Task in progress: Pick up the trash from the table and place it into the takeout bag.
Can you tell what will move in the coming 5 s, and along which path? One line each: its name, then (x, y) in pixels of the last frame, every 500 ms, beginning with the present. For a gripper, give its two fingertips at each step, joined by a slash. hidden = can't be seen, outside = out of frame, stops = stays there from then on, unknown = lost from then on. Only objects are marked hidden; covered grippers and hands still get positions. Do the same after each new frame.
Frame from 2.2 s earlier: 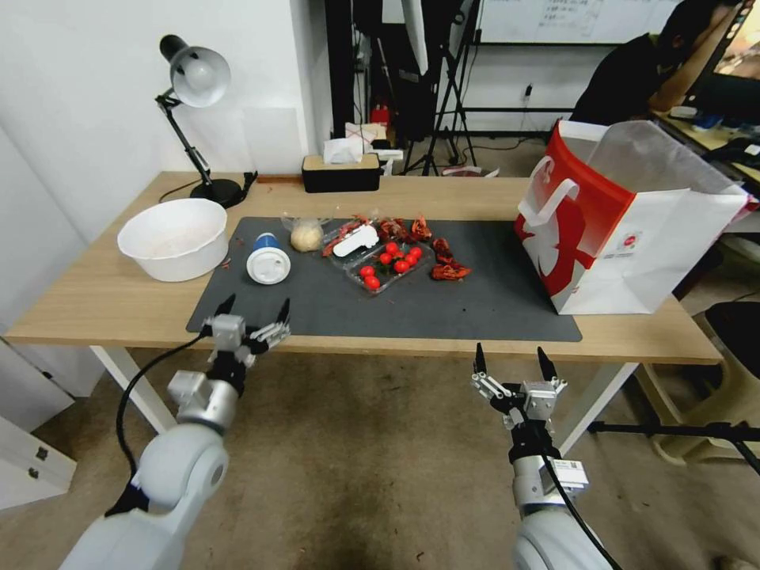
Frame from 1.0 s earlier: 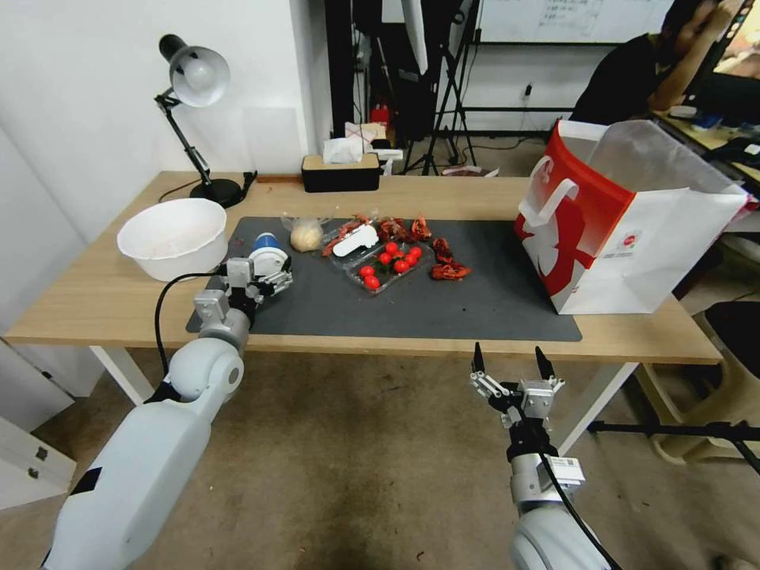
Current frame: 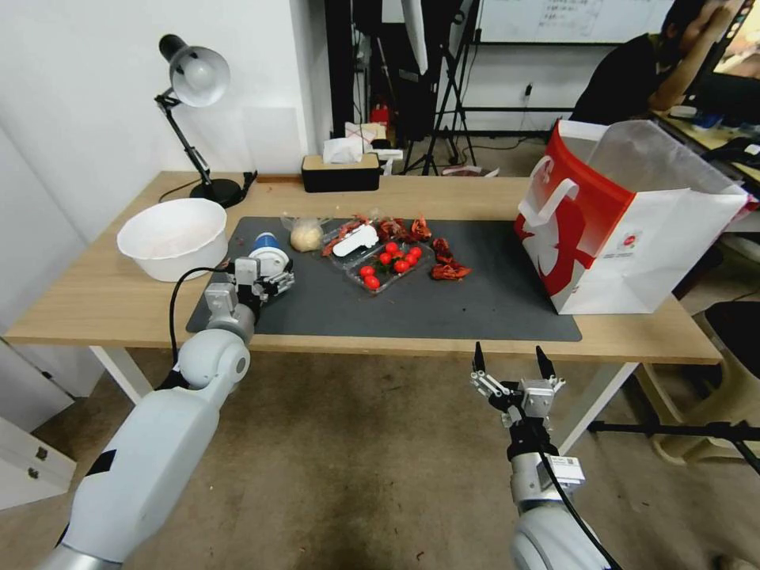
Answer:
blue paper cup with white lid: (267, 259) (264, 253) (298, 222) (361, 175) (468, 135) (557, 122) (603, 122) (628, 130) (633, 145) (638, 160) hidden
robot's left gripper: (251, 260)/(291, 260) (256, 256)/(285, 257) (283, 226)/(312, 230) (357, 173)/(386, 183) (429, 140)/(459, 152) (553, 122)/(590, 137) (603, 139)/(643, 155) (617, 111)/(661, 127) (629, 140)/(672, 158) (613, 142)/(677, 169) (575, 124)/(637, 144)
robot's right gripper: (536, 348)/(478, 344) (535, 349)/(477, 345) (536, 350)/(478, 346) (544, 351)/(486, 346) (546, 350)/(488, 345) stops

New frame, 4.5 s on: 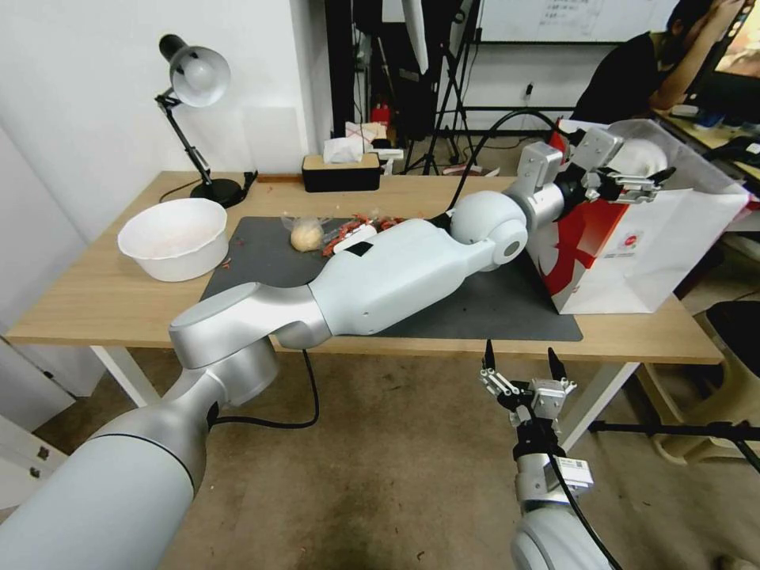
robot's left gripper: (613, 142)/(677, 169) (575, 124)/(637, 144) (449, 148)/(497, 162) (362, 181)/(406, 191) (290, 208)/(336, 218) (239, 251)/(289, 258) (186, 313)/(241, 316) (186, 331)/(241, 334) (188, 325)/(243, 329) (223, 279)/(274, 283) (253, 228)/(296, 230)

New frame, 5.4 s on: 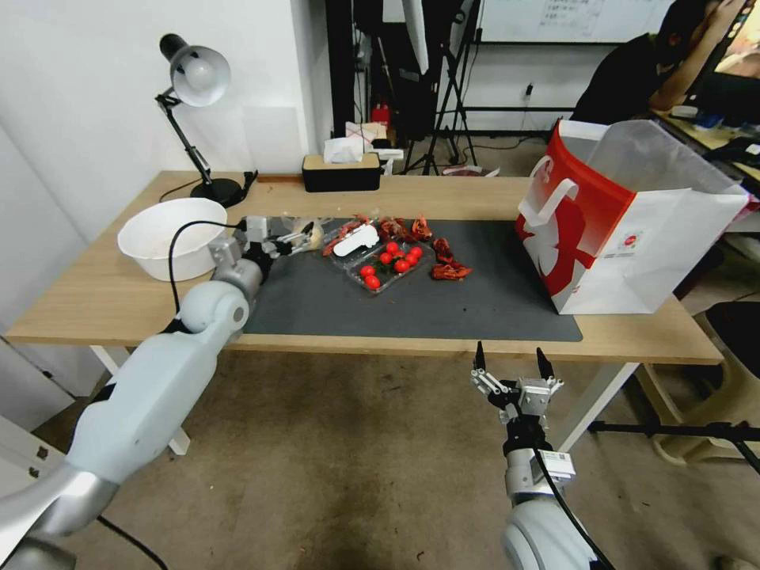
bun in clear plastic bag: (306, 234) (306, 234) (306, 232) (304, 230) (303, 226) (325, 192) (393, 159) (481, 141) (568, 122) (624, 126) (649, 142)
robot's left gripper: (274, 221)/(314, 222) (284, 226)/(323, 227) (286, 229)/(319, 231) (299, 232)/(312, 233) (303, 231)/(305, 232) (325, 187)/(327, 187) (424, 133)/(427, 134) (486, 119)/(489, 120) (578, 111)/(582, 112) (628, 131)/(631, 133) (654, 143)/(657, 144)

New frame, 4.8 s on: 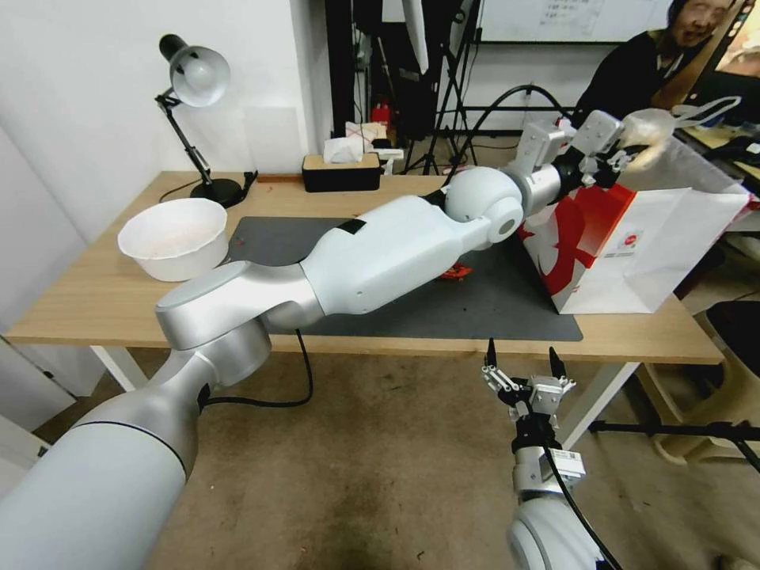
bun in clear plastic bag: (645, 138) (654, 148) (639, 165) hidden hidden hidden hidden hidden hidden hidden hidden
robot's left gripper: (646, 143)/(649, 144) (654, 151)/(657, 153) (634, 145)/(663, 160) (589, 115)/(648, 140) (470, 137)/(518, 156) (371, 174)/(415, 187) (312, 212)/(357, 226) (255, 246)/(304, 256) (200, 287)/(253, 291) (194, 317)/(249, 323) (194, 327)/(249, 332)

